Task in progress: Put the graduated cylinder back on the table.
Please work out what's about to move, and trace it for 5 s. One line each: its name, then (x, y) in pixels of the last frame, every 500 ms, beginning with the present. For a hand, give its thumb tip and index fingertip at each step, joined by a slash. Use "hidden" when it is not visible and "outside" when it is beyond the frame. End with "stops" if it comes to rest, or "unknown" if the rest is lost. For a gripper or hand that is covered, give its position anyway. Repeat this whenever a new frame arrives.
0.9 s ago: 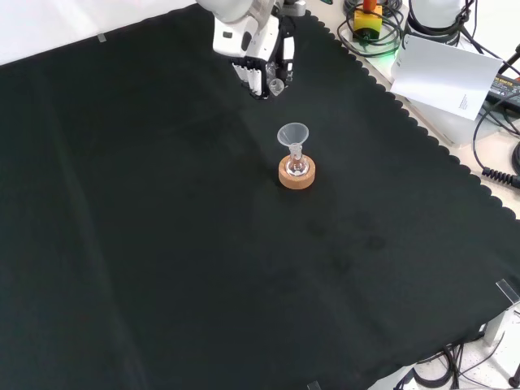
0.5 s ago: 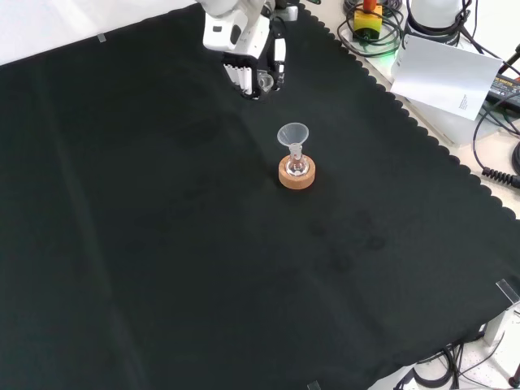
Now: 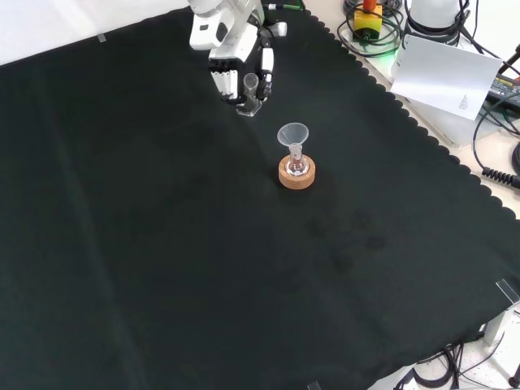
clear graduated cylinder: (249, 95) (235, 112) (220, 132) (207, 145) (198, 150) (196, 152) (198, 152) (201, 152) (201, 151) (198, 152) (194, 153)
five-fingered robot hand: (262, 98)/(241, 102) (248, 115)/(228, 123) (232, 137)/(214, 145) (219, 151)/(201, 160) (210, 156)/(191, 165) (208, 158)/(189, 167) (210, 158)/(192, 168) (213, 158)/(195, 167) (214, 156)/(194, 166) (212, 156)/(185, 166) (211, 155)/(173, 165)

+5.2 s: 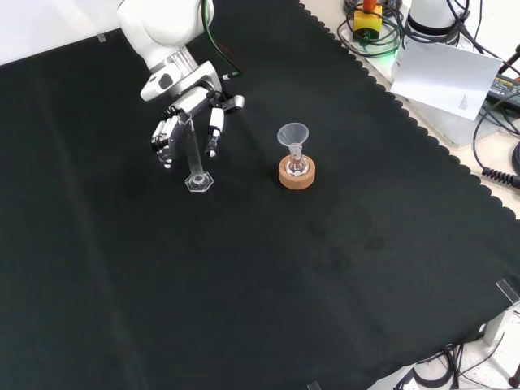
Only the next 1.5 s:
five-fingered robot hand: (210, 155)/(168, 165) (207, 145)/(154, 147) (206, 125)/(149, 124) (212, 94)/(154, 87)

